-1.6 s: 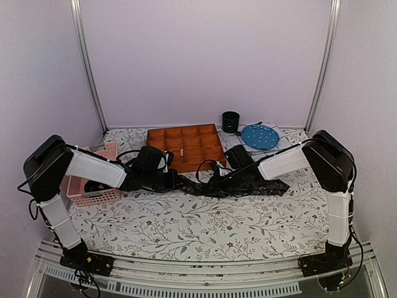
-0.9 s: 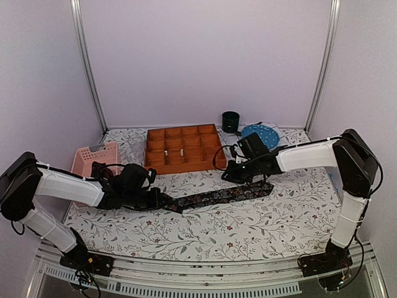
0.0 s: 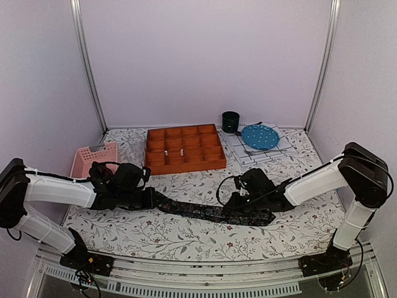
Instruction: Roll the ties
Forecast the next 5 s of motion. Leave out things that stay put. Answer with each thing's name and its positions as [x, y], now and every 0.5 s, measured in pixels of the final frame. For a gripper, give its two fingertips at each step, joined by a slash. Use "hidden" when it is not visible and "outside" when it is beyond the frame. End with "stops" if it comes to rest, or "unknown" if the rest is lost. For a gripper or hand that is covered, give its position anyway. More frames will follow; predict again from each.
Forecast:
robot's left gripper: [159, 201]/[161, 201] [153, 196]/[155, 196] [154, 194]/[157, 194] [163, 196]/[166, 197] [168, 197]/[180, 203] [178, 202]/[192, 209] [174, 186]/[193, 193] [148, 180]/[163, 178] [149, 183]/[162, 180] [152, 190]/[164, 186] [160, 195]/[171, 191]
robot's right gripper: [224, 211]/[227, 212] [221, 209]/[228, 211] [220, 203]/[228, 205] [221, 206]/[229, 208] [222, 207]/[230, 209] [222, 207]/[230, 209] [219, 206]/[227, 207] [179, 195]/[183, 196] [173, 203]/[177, 204] [181, 205]/[184, 206] [183, 206]/[186, 207]

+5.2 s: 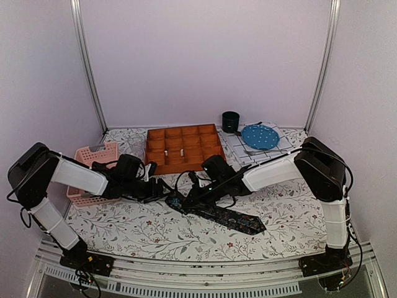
dark floral tie: [216, 214] [216, 214] [216, 213] [216, 212] [215, 208] [220, 210] [226, 213] [228, 214] [230, 216] [226, 213] [223, 212]
robot's left gripper: [163, 196]/[173, 192] [171, 197]/[177, 195] [176, 197]/[178, 196] [175, 193]/[178, 193] [177, 184]/[179, 185] [182, 188]/[184, 190] [191, 193]/[195, 196] [198, 195]/[210, 205] [206, 201]/[220, 214] [207, 192]/[228, 210] [206, 186]/[228, 202]
robot's right gripper: [183, 206]/[186, 207] [184, 206]/[186, 207] [184, 206]/[187, 207] [185, 204]/[190, 206] [202, 189]/[208, 190] [225, 210]/[232, 211] [231, 211]/[237, 213] [233, 211]/[240, 213] [233, 210]/[240, 212] [234, 205]/[242, 207] [232, 200]/[243, 202]

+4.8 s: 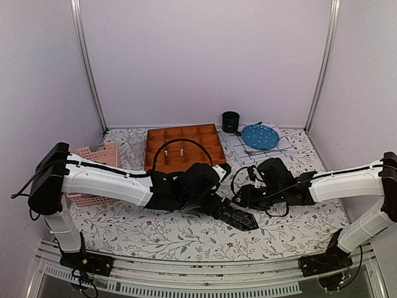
robot's left gripper: [207, 186]/[229, 203] [207, 185]/[229, 200] [202, 178]/[224, 189] [188, 174]/[210, 181] [162, 174]/[183, 175] [158, 176]/[178, 176] [151, 182]/[171, 181] [151, 183]/[171, 183] [151, 186]/[172, 186] [153, 188]/[173, 188] [154, 189]/[174, 189]
robot's right gripper: [232, 201]/[243, 203] [233, 198]/[246, 201] [233, 196]/[248, 200] [227, 191]/[240, 194] [198, 175]/[219, 174] [186, 179]/[207, 172] [184, 198]/[205, 187] [185, 206]/[203, 193] [189, 210]/[203, 197] [192, 206]/[201, 198] [184, 208]/[200, 195]

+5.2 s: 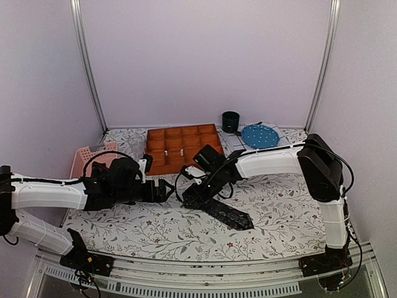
robot's left gripper: [153, 189]/[174, 189] [153, 184]/[172, 183] [161, 183]/[179, 179] [167, 185]/[184, 181] [172, 187]/[188, 183] [183, 188]/[196, 184] [191, 194]/[201, 191] [196, 192]/[199, 192] [194, 189]/[197, 190] [198, 187]/[201, 189] [206, 191]/[209, 194]
robot's right gripper: [185, 206]/[202, 195] [191, 172]/[206, 169] [199, 185]/[202, 185] [202, 197]/[202, 197] [205, 204]/[205, 204] [208, 209]/[208, 209] [208, 208]/[208, 208] [208, 208]/[208, 208] [211, 202]/[214, 202] [231, 190]/[235, 190] [241, 197]/[246, 198]

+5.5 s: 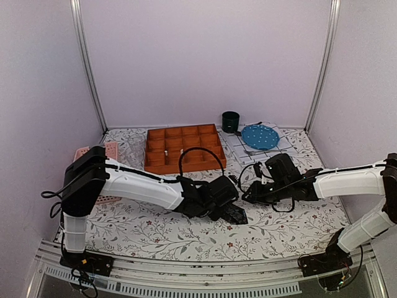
robot's left gripper: [210, 195]/[222, 207] [218, 200]/[233, 214] [216, 190]/[236, 206] [187, 179]/[209, 189] [167, 184]/[186, 185] [169, 187]/[188, 188] [169, 187]/[188, 189] [167, 190]/[186, 191] [163, 191]/[182, 192] stops
robot's right gripper: [242, 198]/[247, 199] [242, 197]/[246, 198] [240, 194]/[247, 196] [220, 187]/[223, 188] [209, 196]/[211, 197] [215, 206]/[217, 207] [214, 193]/[219, 194] [205, 180]/[227, 176] [206, 202]/[225, 190] [206, 208]/[225, 194] [209, 209]/[222, 199]

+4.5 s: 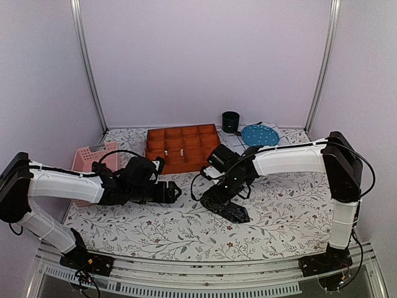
robot's left gripper: [162, 191]/[181, 192] [163, 192]/[181, 192] [163, 193]/[182, 193] [164, 192]/[183, 193] [178, 186]/[193, 183] [185, 190]/[199, 188] [192, 191]/[205, 188] [202, 193]/[215, 191] [208, 200]/[219, 199] [213, 201]/[217, 200] [210, 197]/[214, 197]
robot's right gripper: [206, 208]/[225, 194] [209, 209]/[222, 199] [208, 209]/[221, 199] [203, 198]/[222, 186] [211, 187]/[214, 186] [218, 199]/[219, 199] [221, 204]/[221, 204] [221, 204]/[221, 204] [221, 204]/[221, 204] [220, 205]/[220, 205] [222, 200]/[225, 200]

